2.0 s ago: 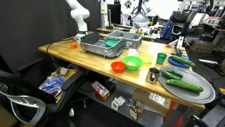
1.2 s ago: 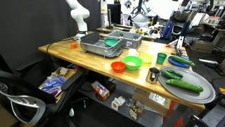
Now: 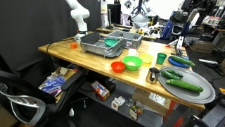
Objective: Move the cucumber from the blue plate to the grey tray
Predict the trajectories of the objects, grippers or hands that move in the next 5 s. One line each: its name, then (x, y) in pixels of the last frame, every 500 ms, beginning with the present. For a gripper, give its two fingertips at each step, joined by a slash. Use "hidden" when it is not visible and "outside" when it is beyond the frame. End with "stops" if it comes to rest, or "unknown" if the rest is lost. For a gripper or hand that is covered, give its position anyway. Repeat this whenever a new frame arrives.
gripper: (196, 25)/(184, 22) (195, 26)/(182, 24) (200, 34)/(187, 32) (201, 35)/(188, 35) (202, 36)/(189, 35) (206, 41)/(195, 42) (204, 49)/(196, 52) (204, 48)/(196, 51) (198, 50)/(190, 54) (193, 54)/(186, 58) (192, 57)/(185, 60)

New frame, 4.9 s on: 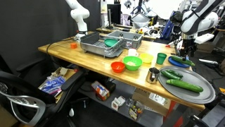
large green cucumber: (183, 61) (183, 61) (183, 61) (182, 61) (181, 61) (181, 61) (184, 61) (186, 59) (190, 62) (198, 71) (201, 75)
gripper: (192, 57)/(185, 61) (192, 56)/(185, 60) (189, 57)/(182, 61) (186, 57)/(179, 61) (184, 59)/(179, 62) (183, 60)/(179, 62) (185, 61)/(182, 62) (187, 58)/(185, 59) (191, 61)/(188, 62) (198, 71)/(197, 72) (200, 76)/(200, 76)

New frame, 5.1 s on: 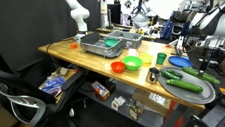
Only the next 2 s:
large green cucumber: (201, 75) (198, 73) (193, 73) (192, 75) (191, 77)
gripper: (200, 75)/(200, 76) (198, 75)/(197, 74) (194, 75)/(190, 74) (197, 75)/(191, 73) (201, 68)/(195, 68)

